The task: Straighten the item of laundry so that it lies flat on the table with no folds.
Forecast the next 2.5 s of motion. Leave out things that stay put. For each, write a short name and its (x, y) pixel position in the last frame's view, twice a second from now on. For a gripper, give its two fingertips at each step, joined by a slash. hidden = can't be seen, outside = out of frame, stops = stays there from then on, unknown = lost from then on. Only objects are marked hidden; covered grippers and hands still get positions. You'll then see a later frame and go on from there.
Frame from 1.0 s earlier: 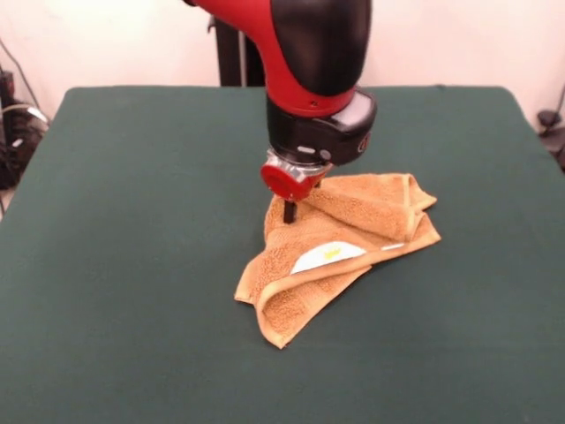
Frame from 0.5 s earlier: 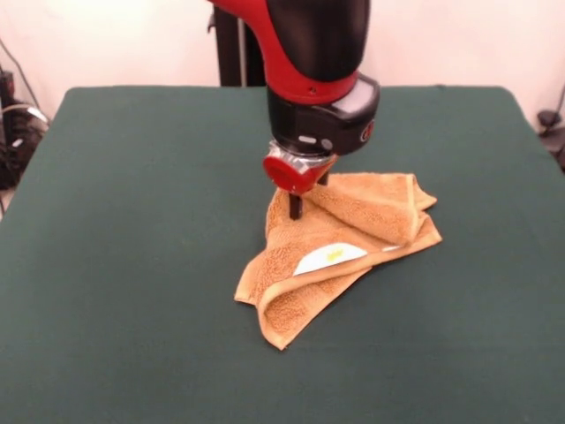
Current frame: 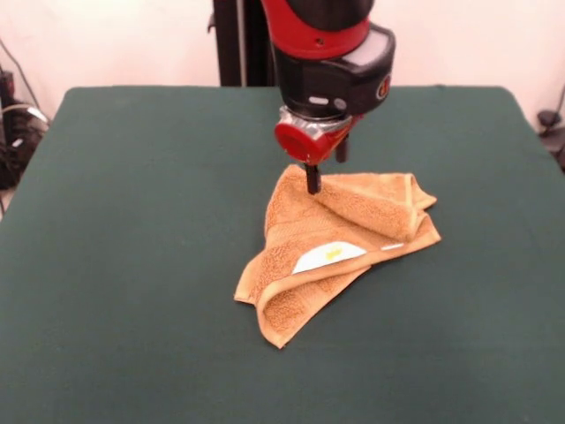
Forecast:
gripper: (310, 186)/(331, 162) (316, 188)/(337, 165) (315, 226)/(337, 205) (313, 254)/(337, 234) (327, 262)/(352, 242) (342, 255)/(368, 235)

